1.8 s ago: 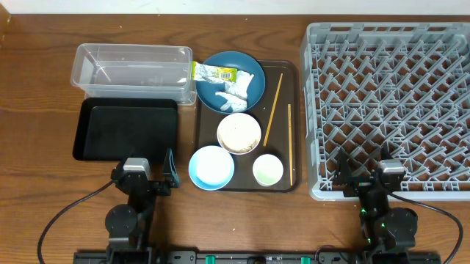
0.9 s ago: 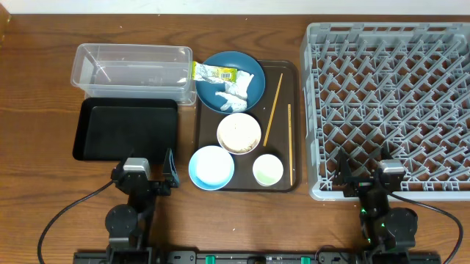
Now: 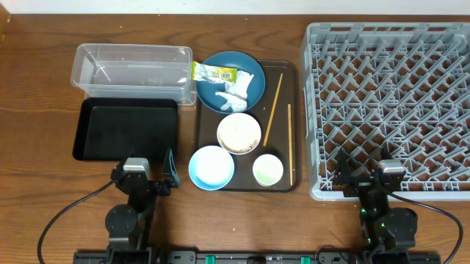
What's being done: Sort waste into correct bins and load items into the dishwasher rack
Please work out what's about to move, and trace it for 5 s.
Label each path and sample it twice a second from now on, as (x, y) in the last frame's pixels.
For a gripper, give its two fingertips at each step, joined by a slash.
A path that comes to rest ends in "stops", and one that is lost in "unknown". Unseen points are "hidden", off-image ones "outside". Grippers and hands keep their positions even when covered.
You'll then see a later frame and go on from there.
robot's left gripper: (133, 150)/(167, 150) (133, 150)/(167, 150) (133, 150)/(167, 150) (133, 150)/(167, 149) (133, 140)/(169, 143) (123, 116)/(162, 120) (126, 80)/(165, 82) (180, 80)/(213, 87) (226, 102)/(255, 110) (242, 117)/(266, 119) (246, 126)/(257, 126)
robot's right gripper: (341, 150)/(380, 148) (341, 150)/(380, 148) (341, 150)/(380, 148) (340, 150)/(379, 148) (340, 146)/(381, 141) (351, 125)/(399, 117) (349, 86)/(397, 77) (332, 86)/(374, 75) (327, 92)/(367, 80) (327, 96)/(366, 85) (326, 98)/(365, 87)

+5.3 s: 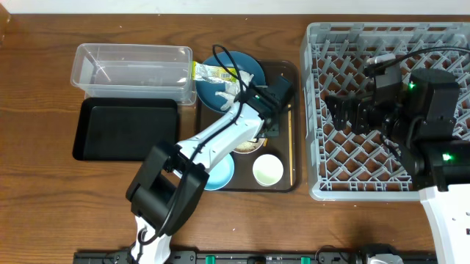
white bowl: (243, 133) (247, 132) (248, 132) (248, 132) (239, 127) (205, 117) (168, 115) (144, 117) (141, 115) (142, 115) (147, 115)
rice and food scraps: (243, 135) (247, 134) (248, 134) (248, 134) (239, 129) (205, 120) (166, 119) (138, 127) (135, 135) stops
robot's left gripper: (251, 127)/(262, 127) (252, 128)/(268, 128) (260, 127)/(276, 127) (268, 134)/(273, 135) (262, 132)/(263, 132) (226, 105)/(227, 105) (167, 104)/(168, 103) (145, 107)/(145, 106) (134, 104)/(134, 103) stops

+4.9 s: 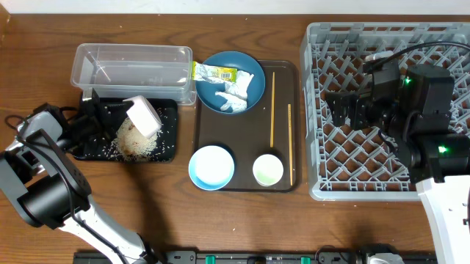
white bowl: (143, 116) (161, 111) (179, 106) (207, 115) (242, 134) stops
crumpled white napkin: (236, 92) (236, 92) (236, 92) (236, 92) (236, 92) (236, 92) (236, 92) (236, 92) (237, 94) (237, 70) (212, 46)
yellow-green snack wrapper: (214, 73) (214, 73) (214, 73) (214, 73) (214, 73) (214, 73) hidden (214, 73) (217, 76) (222, 82) (226, 86)
robot's left gripper: (134, 105)/(134, 104) (135, 106)/(135, 106) (169, 103)/(169, 102) (250, 120)/(251, 120) (259, 137)/(261, 138) (250, 134)/(266, 139) (220, 70)/(255, 81) (222, 77)/(251, 91) (228, 87)/(246, 96) (236, 88)/(236, 88) (213, 47)/(213, 47)

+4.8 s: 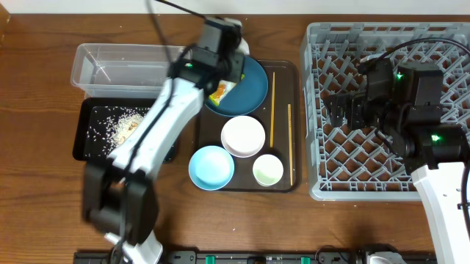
crumpled white napkin: (236, 53) (176, 35) (160, 79) (160, 78) (160, 78) (159, 77) (159, 77) (159, 77) (159, 77) (159, 77) hidden
yellow-green snack wrapper: (226, 87) (225, 86) (225, 86) (225, 86) (225, 86) (226, 84) (228, 79) (230, 76) hidden (156, 68) (154, 65)
robot's left gripper: (227, 55)/(228, 55) (164, 46)/(166, 45) (140, 58)/(163, 54) (182, 52)/(206, 54) (219, 81)/(241, 87) (215, 81)/(236, 89) (224, 84)/(225, 85) (203, 50)/(204, 50) (140, 60)/(150, 60) (135, 61)/(157, 59) (162, 79)/(186, 79)

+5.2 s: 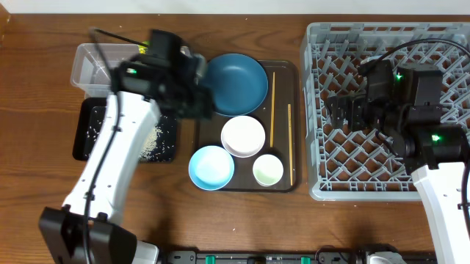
pale green cup: (268, 170) (268, 170) (268, 170) (268, 170) (260, 144) (243, 103) (242, 100) (245, 102) (246, 103) (248, 101) (266, 94)
robot's left gripper: (192, 109)/(214, 110) (239, 152)/(260, 157) (244, 162)/(259, 166) (252, 170)/(259, 172) (248, 149)/(249, 149) (233, 104)/(234, 104) (239, 105)/(239, 105) stops
robot's right gripper: (325, 101)/(364, 93) (325, 101)/(364, 93) (325, 101)/(364, 94) (325, 102)/(363, 95) (318, 103)/(353, 98) (289, 105)/(305, 89) (272, 115)/(269, 83) (255, 114)/(254, 89) (250, 114)/(250, 94) (249, 113)/(248, 98) (271, 94)/(273, 82)

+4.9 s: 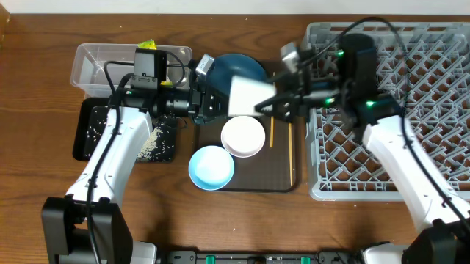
white bowl: (243, 136) (243, 136) (243, 136) (243, 136) (243, 136) (243, 136) (243, 136) (243, 136) (244, 137) (264, 128) (320, 82)
pale green cup: (252, 97) (321, 84) (334, 117) (344, 144) (340, 150) (336, 153) stops
robot's left gripper: (241, 108)/(241, 105) (238, 106)/(240, 103) (200, 119)/(209, 115) (177, 124)/(187, 121) (176, 125)/(186, 122) (176, 125)/(186, 122) (174, 125)/(188, 121) (173, 124)/(189, 121) (157, 108)/(177, 107) (147, 108)/(180, 106) (146, 108)/(181, 106)
robot's right gripper: (257, 105)/(257, 91) (323, 86)/(335, 88) (343, 122)/(365, 125) (336, 139)/(358, 141) (329, 143)/(357, 146) (326, 120)/(357, 123) (265, 102)/(289, 98) (259, 125)/(273, 123) (263, 132)/(266, 131) (274, 132)/(274, 132) (372, 68)/(372, 68)

